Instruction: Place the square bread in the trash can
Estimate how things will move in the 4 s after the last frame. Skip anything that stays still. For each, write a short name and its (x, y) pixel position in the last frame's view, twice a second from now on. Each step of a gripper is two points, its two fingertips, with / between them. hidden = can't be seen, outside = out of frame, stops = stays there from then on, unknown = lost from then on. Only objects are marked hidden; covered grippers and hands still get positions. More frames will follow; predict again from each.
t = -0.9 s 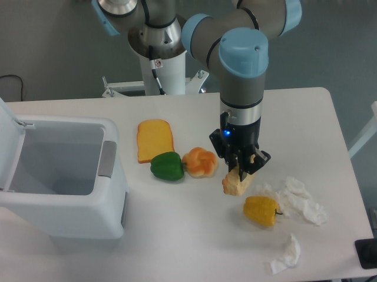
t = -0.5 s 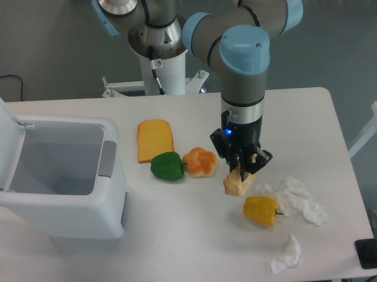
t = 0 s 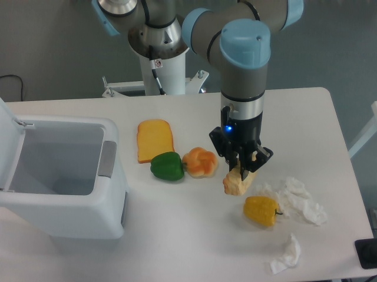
small square golden bread: (238, 181) (227, 180) (190, 174) (136, 165) (76, 158) (65, 177) (81, 201) hidden hidden
gripper: (247, 180)/(235, 173) (237, 178)/(224, 173) (204, 173)/(188, 169) (143, 162)/(126, 156) (79, 158)/(62, 150) (59, 160)/(37, 147) (62, 160)/(34, 144) (75, 162)/(33, 137) (114, 166)/(73, 141)

